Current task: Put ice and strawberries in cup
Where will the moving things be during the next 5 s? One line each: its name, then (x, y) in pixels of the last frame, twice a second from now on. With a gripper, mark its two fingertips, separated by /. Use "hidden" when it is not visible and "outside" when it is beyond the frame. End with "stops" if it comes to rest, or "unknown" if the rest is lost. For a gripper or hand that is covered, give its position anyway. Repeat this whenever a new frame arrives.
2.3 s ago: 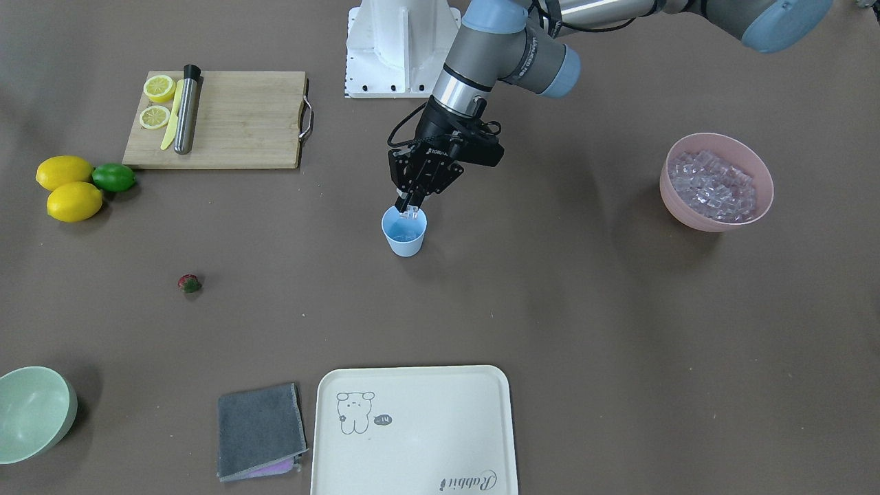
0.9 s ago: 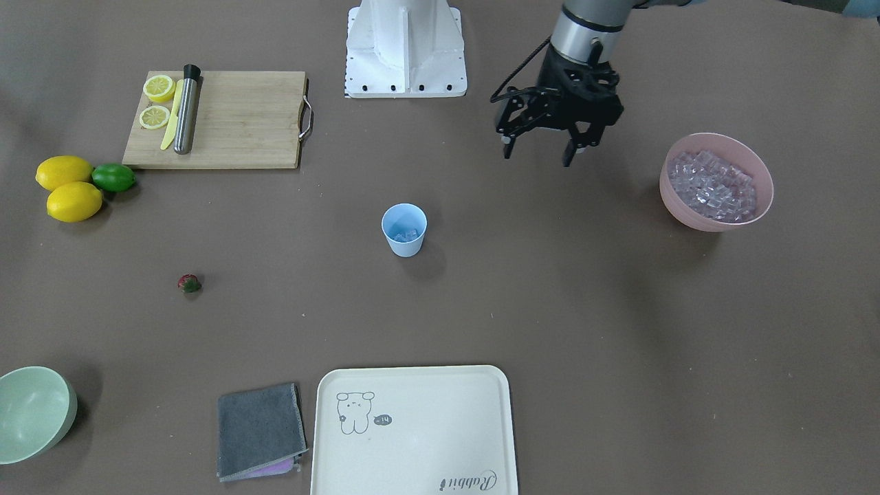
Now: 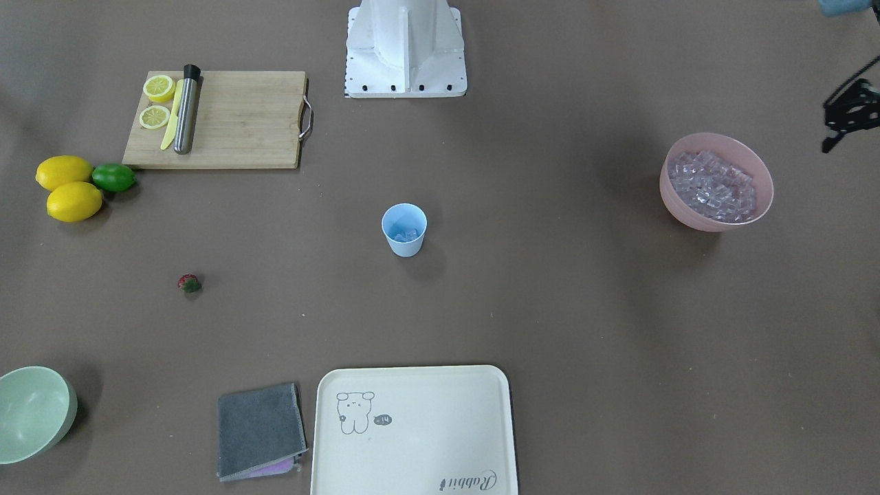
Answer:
red strawberry: (190, 283) (190, 283) (190, 283) (190, 283) (190, 283) (190, 283) (191, 283) (194, 281) (224, 271) (292, 248) (360, 225)
robot's left gripper: outside/(869, 150) outside outside stops
robot's right gripper: outside outside (40, 243)/outside (178, 258)/(120, 260) (215, 284)/(161, 288) (214, 285)/(161, 287) (212, 283)/(165, 284) (208, 281)/(177, 283) (226, 278)/(208, 279) (305, 254)/(287, 257) (388, 221)/(370, 223)

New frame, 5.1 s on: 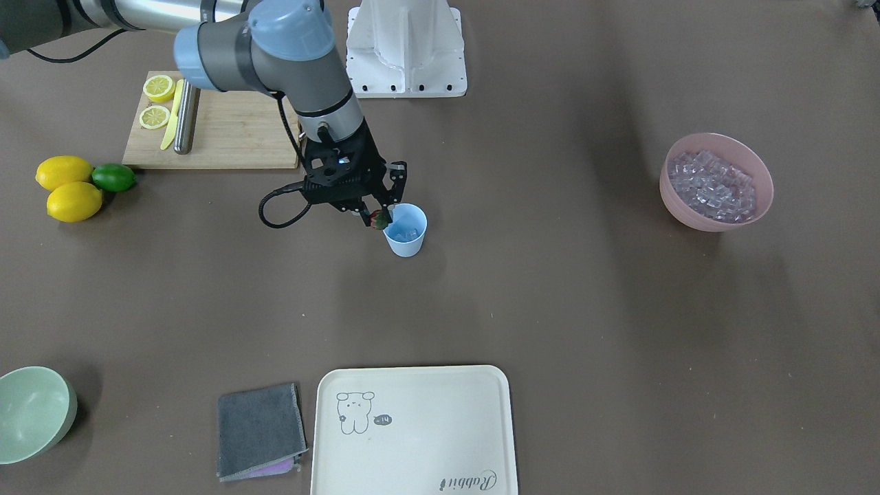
red strawberry: (380, 219) (400, 225) (408, 230) (399, 231) stops
robot's right gripper: (401, 216)/(383, 218) (416, 212)/(397, 214) (429, 208)/(385, 212) (423, 202)/(371, 207) (338, 218)/(285, 219) (184, 245)/(121, 253) (10, 223)/outside outside outside stops

